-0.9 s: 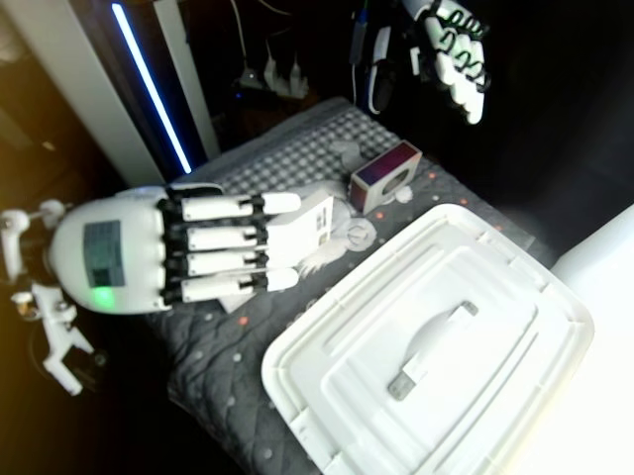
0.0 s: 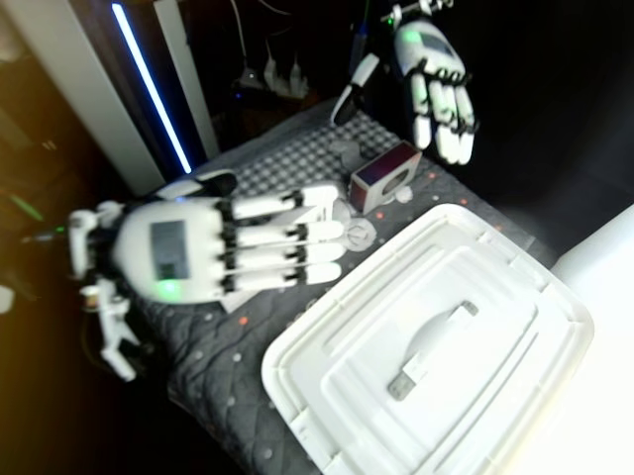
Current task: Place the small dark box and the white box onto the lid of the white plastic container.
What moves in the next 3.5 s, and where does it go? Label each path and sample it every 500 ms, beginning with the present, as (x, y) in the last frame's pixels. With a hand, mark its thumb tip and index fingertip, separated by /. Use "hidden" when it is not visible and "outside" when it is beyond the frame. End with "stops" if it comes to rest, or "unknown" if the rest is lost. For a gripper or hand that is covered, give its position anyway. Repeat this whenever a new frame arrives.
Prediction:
small dark box: (385, 177) (383, 176) (380, 176) (377, 174) (420, 156) (448, 196) (468, 260) (479, 299)
white box: (272, 248) (272, 247) (271, 246) (270, 244) (281, 228) (311, 242) (360, 322) (389, 370)
left robot hand: (234, 182)/(338, 193) (234, 200)/(325, 208) (234, 219)/(312, 223) (234, 230)/(303, 233) (248, 206)/(315, 215) (273, 218)/(342, 253) (307, 258)/(423, 272) (327, 282)/(472, 283)
right robot hand: (337, 123)/(422, 147) (347, 137)/(405, 165) (357, 151)/(388, 183) (363, 159)/(377, 193) (395, 138)/(420, 174) (423, 171)/(461, 211) (440, 200)/(511, 253) (451, 218)/(541, 278)

